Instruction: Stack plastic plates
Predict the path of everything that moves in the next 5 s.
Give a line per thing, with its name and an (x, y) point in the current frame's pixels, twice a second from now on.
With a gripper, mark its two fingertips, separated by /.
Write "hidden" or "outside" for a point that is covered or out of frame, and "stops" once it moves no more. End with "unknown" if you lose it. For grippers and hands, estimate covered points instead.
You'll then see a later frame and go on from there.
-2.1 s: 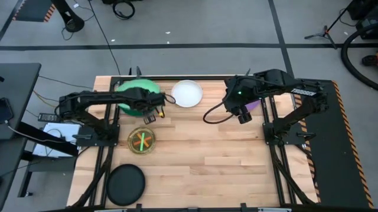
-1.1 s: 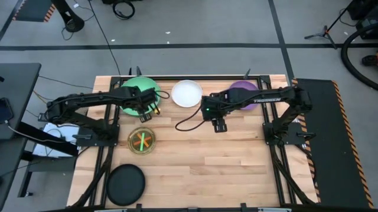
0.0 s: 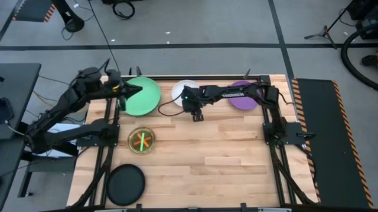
purple plate: (243, 95) (243, 95) (244, 95) (245, 95) (246, 94) (236, 106) (227, 121) (224, 143) (221, 160) (213, 155) (203, 151)
robot's left gripper: (143, 88)/(143, 88) (144, 106)/(143, 108) (142, 122)/(139, 126) (142, 126)/(139, 130) (140, 122)/(137, 127) (157, 116)/(156, 122) (195, 117)/(193, 124) (201, 137)/(196, 146) (201, 144)/(196, 155) (201, 150)/(197, 160) (200, 153)/(199, 155)
robot's right gripper: (191, 112)/(190, 106) (190, 110)/(191, 104) (218, 103)/(222, 99) (228, 105)/(233, 102) (231, 100)/(233, 99) (232, 104)/(232, 104) (241, 133)/(240, 133) (244, 159)/(244, 159) (240, 164)/(240, 164) (232, 157)/(232, 157) (227, 153)/(224, 151)

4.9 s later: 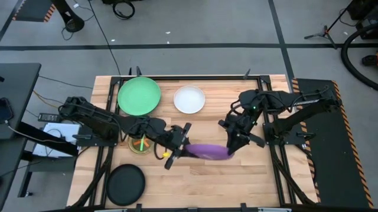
purple plate: (209, 152) (183, 146) (155, 170) (135, 179) (128, 185) (123, 192) (123, 193) (125, 191) (127, 189) (128, 183) (126, 177)
robot's left gripper: (200, 153)/(199, 155) (184, 146)/(183, 148) (157, 175)/(157, 177) (137, 185)/(138, 186) (125, 200)/(125, 202) (120, 210)/outside (125, 201)/(126, 203) (128, 201)/(129, 203) (131, 199)/(132, 202) (130, 192)/(133, 199) (124, 191)/(126, 198)
robot's right gripper: (227, 153)/(225, 152) (239, 148)/(234, 144) (233, 135)/(230, 130) (228, 137)/(225, 132) (213, 135)/(210, 130) (197, 165)/(196, 159) (190, 161)/(189, 155) (190, 161)/(189, 155) (194, 168)/(192, 162) (197, 175)/(196, 170) (201, 181)/(199, 176)

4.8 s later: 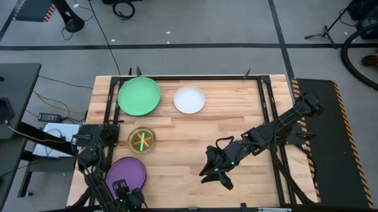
white plate: (190, 100) (190, 100) (190, 100) (190, 100) (189, 99) (188, 98) (181, 102) (180, 137) (180, 160) stops
robot's left gripper: (124, 189)/(126, 196) (123, 194)/(126, 202) (143, 179)/(146, 188) (147, 157)/(151, 166) (146, 152)/(148, 161) (149, 126)/(149, 136) (144, 135)/(143, 146) (151, 132)/(152, 142) (171, 149)/(171, 158) (165, 155)/(163, 168) (176, 156)/(172, 173)
robot's right gripper: (201, 182)/(200, 176) (198, 168)/(199, 163) (195, 131)/(196, 126) (191, 121)/(192, 116) (188, 113)/(188, 109) (189, 111)/(189, 111) (183, 116)/(183, 116) (188, 143)/(188, 143) (193, 167)/(193, 166) stops

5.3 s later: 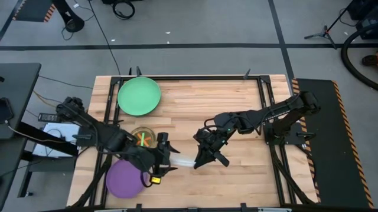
white plate: (180, 160) (163, 166) (146, 172) (129, 177) (126, 176) (123, 175) (123, 175) (124, 175) stops
robot's left gripper: (180, 153)/(177, 169) (179, 160)/(179, 162) (162, 167)/(162, 169) (124, 185)/(124, 187) (129, 187)/(129, 189) (120, 181)/(121, 183) (124, 181)/(126, 186) (122, 189)/(127, 197) (125, 201)/outside (122, 190)/(128, 201) (125, 190)/(129, 200)
robot's right gripper: (194, 168)/(194, 167) (194, 168)/(192, 166) (205, 158)/(197, 151) (201, 146)/(196, 138) (195, 142)/(191, 134) (198, 153)/(194, 144) (202, 163)/(198, 154) (203, 164)/(198, 155) (204, 166)/(200, 157) (212, 179)/(207, 170) (212, 179)/(206, 169)

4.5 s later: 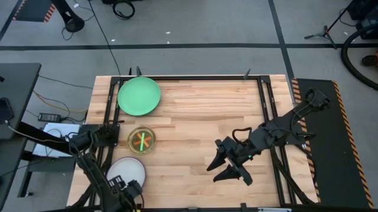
white plate: (126, 175) (126, 174) (126, 173) (130, 169) (157, 124) (144, 101) (135, 94) stops
purple plate: (126, 177) (126, 175) (126, 174) (131, 170) (158, 125) (144, 102) (135, 94) stops
robot's left gripper: (122, 190)/(128, 201) (125, 190)/(129, 200) (125, 191)/(127, 196) (130, 202)/(130, 204) (156, 146)/(156, 148) (147, 117)/(147, 119) (140, 107)/(141, 108) (143, 103)/(144, 105) (144, 106)/(148, 111) (152, 140)/(157, 146) (151, 162)/(156, 168)
robot's right gripper: (212, 179)/(207, 170) (212, 179)/(206, 169) (212, 179)/(206, 169) (208, 173)/(203, 163) (197, 153)/(194, 145) (213, 134)/(211, 127) (233, 117)/(232, 109) (229, 110)/(228, 101) (229, 108)/(228, 99) (212, 90)/(214, 82) (201, 103)/(203, 94)

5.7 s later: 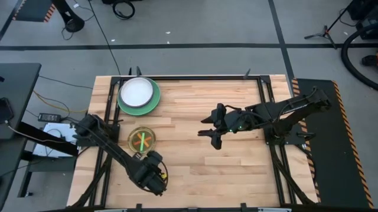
translucent yellow patterned plate: (142, 140) (142, 140) (142, 140) (139, 137) (138, 142) (138, 115) (135, 90) (135, 91) (136, 94) stops
robot's left gripper: (151, 165)/(156, 169) (150, 153)/(155, 158) (147, 146)/(155, 152) (148, 142)/(154, 145) (150, 146)/(150, 146) (150, 122)/(150, 122) (154, 88)/(155, 88) (150, 93)/(150, 93) (146, 94)/(149, 95) (148, 91)/(152, 93) (156, 78)/(161, 80)
robot's right gripper: (198, 131)/(201, 122) (198, 132)/(200, 123) (199, 133)/(201, 124) (199, 133)/(202, 124) (200, 136)/(202, 127) (201, 137)/(202, 128) (206, 144)/(206, 134) (220, 118)/(220, 108) (212, 102)/(215, 93) (209, 109)/(211, 100) (215, 106)/(216, 97)

